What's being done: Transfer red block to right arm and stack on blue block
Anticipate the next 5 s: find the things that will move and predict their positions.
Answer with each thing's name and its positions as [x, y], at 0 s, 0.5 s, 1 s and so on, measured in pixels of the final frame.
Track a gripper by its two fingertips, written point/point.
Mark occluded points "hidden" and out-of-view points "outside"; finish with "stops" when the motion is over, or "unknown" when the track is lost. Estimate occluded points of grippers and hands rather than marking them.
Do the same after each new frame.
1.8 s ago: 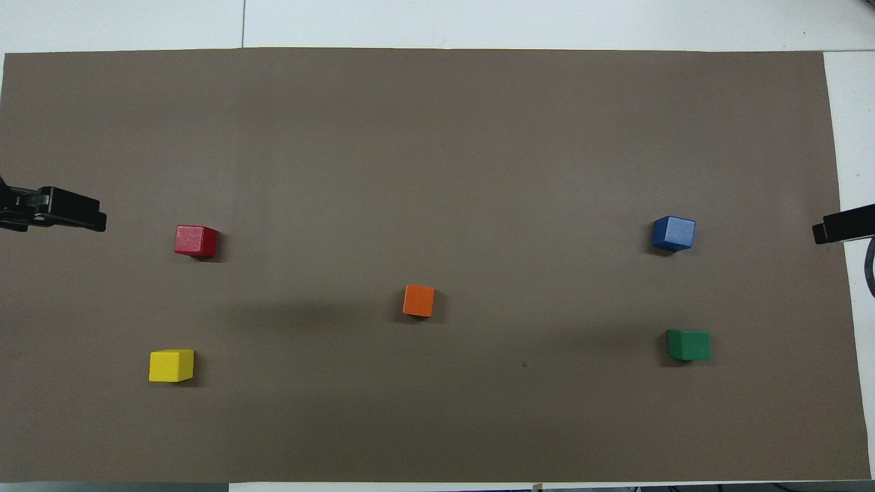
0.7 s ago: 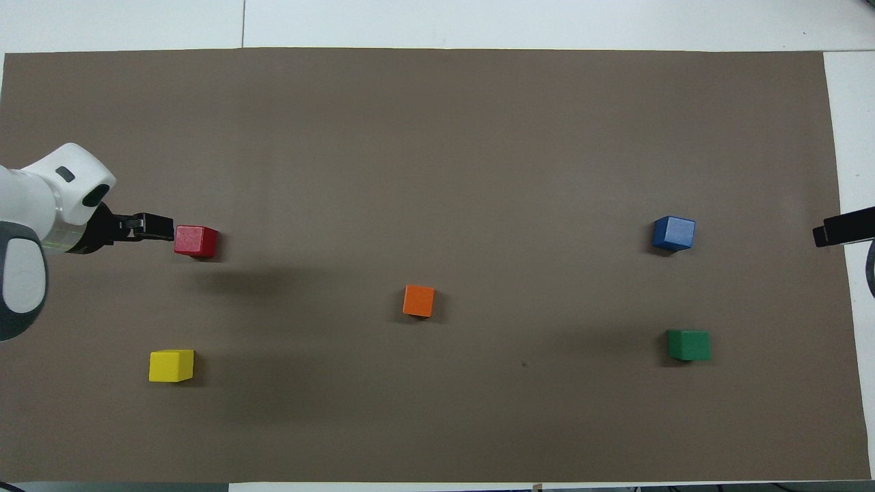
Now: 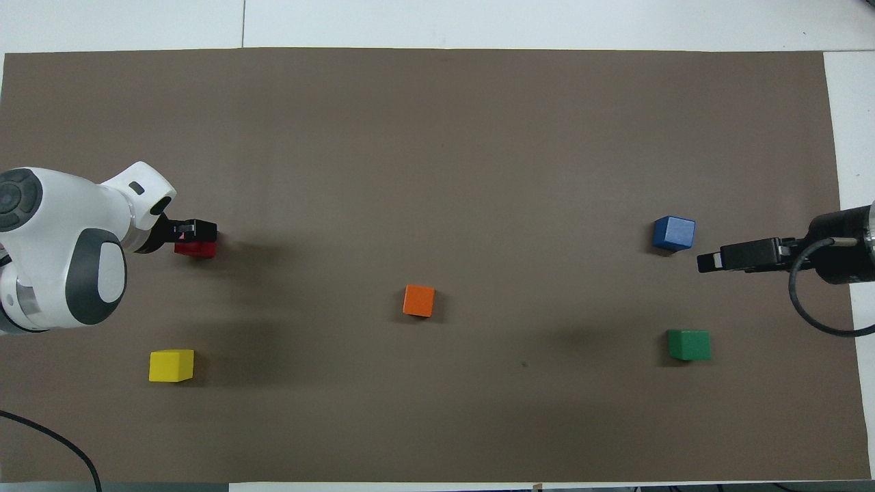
red block: [195, 242] [195, 242] [245, 226] [393, 269] [431, 279] [459, 292] [463, 320] [461, 330] [452, 331] [433, 322] [406, 274]
robot's left gripper: [211, 234]/[162, 238] [212, 240]/[185, 246] [261, 211]/[233, 233] [407, 247]/[387, 287] [461, 256]/[459, 301] [460, 272]/[459, 317] [469, 298]/[466, 341] [467, 311]/[464, 354] [462, 307]/[459, 360] [399, 260]/[394, 338] [229, 173]/[236, 253]
robot's right gripper: [741, 264]/[700, 264] [677, 261]/[664, 262] [619, 262]/[629, 264] [546, 270]/[580, 272] [480, 294]/[532, 299] [449, 318]/[509, 323] [430, 315]/[493, 320] [426, 320]/[470, 323] [417, 318]/[451, 320] [408, 309]/[440, 312] [389, 265]/[411, 264]

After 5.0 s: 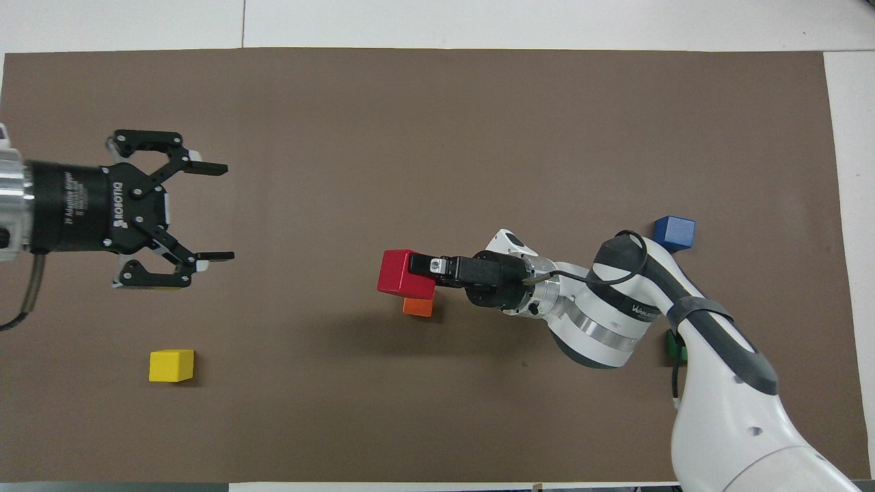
red block: [406, 273] [414, 253] [451, 243] [495, 236] [578, 236] [668, 229] [683, 221] [683, 221] [680, 222] [684, 224] [688, 224]
robot's left gripper: [228, 173]/[235, 253] [150, 191]/[146, 262] [141, 197]/[97, 241] [155, 204]/[89, 217] [199, 214]/[133, 219] [179, 204]/[111, 209] [174, 201]/[106, 207] [170, 203]/[100, 209] [179, 207]/[112, 214] [183, 212]/[115, 218] [169, 195]/[95, 201]
robot's right gripper: [389, 265]/[411, 263] [402, 240]/[408, 236] [451, 229]/[444, 222] [518, 230]/[498, 227] [612, 228]/[582, 227] [689, 221]/[655, 216] [700, 212]/[668, 209] [698, 219]/[668, 213] [696, 220]/[665, 214] [703, 221]/[673, 214] [706, 222]/[676, 214]

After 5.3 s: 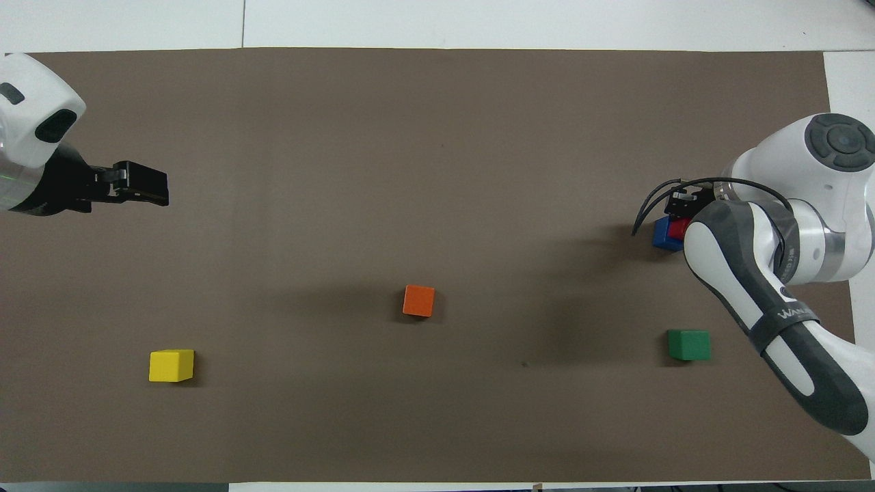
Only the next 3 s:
robot's left gripper: [161, 196]/[88, 203] [137, 196]/[64, 206] [123, 196]/[51, 208] stops
robot's right gripper: [706, 221]/[676, 214] [705, 221]/[675, 214] [712, 224]/[664, 211] [719, 212]/[668, 199] [792, 170]/[728, 169] [854, 207]/[777, 207] outside/[809, 220]

